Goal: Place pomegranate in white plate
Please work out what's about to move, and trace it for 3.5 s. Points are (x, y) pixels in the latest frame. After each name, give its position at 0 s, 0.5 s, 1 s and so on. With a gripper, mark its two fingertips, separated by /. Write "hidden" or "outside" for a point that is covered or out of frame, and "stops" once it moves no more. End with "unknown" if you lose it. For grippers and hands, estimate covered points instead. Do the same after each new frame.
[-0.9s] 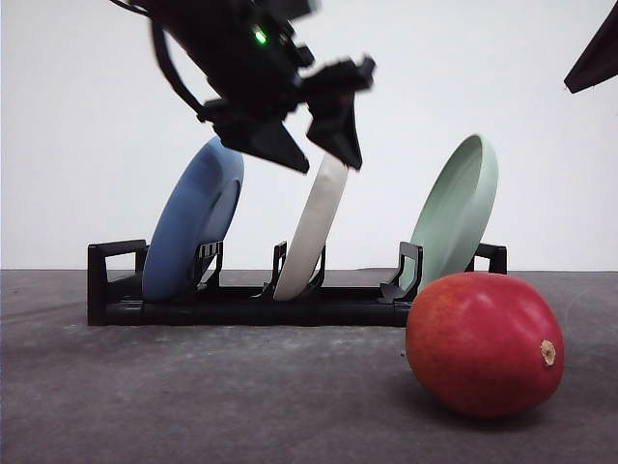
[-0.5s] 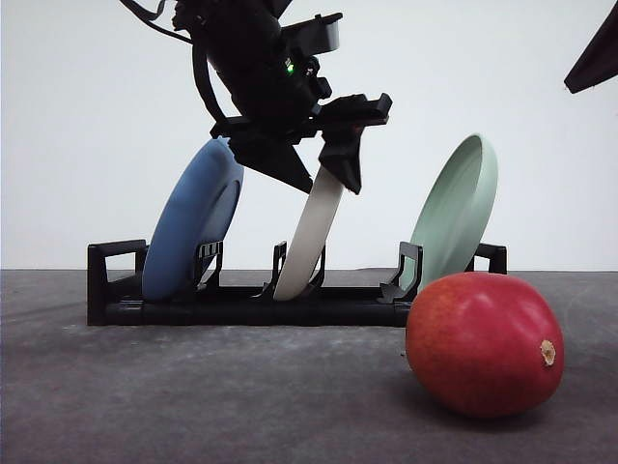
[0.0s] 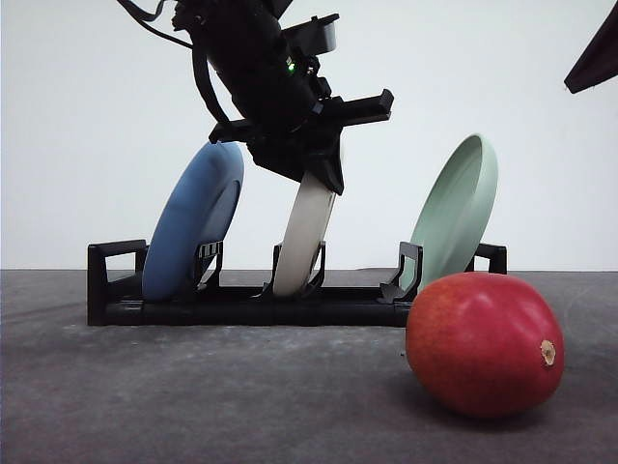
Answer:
white plate: (309, 218) (313, 157) (317, 95) (265, 153) (214, 212) (192, 273) (219, 323) (226, 355)
left gripper: (316, 188)/(341, 194) (316, 110)/(343, 116) (317, 33)/(345, 39) (260, 109)/(280, 128) (202, 186)/(215, 217) (178, 265)/(181, 307) (206, 320)/(198, 373) (220, 342)/(204, 408)

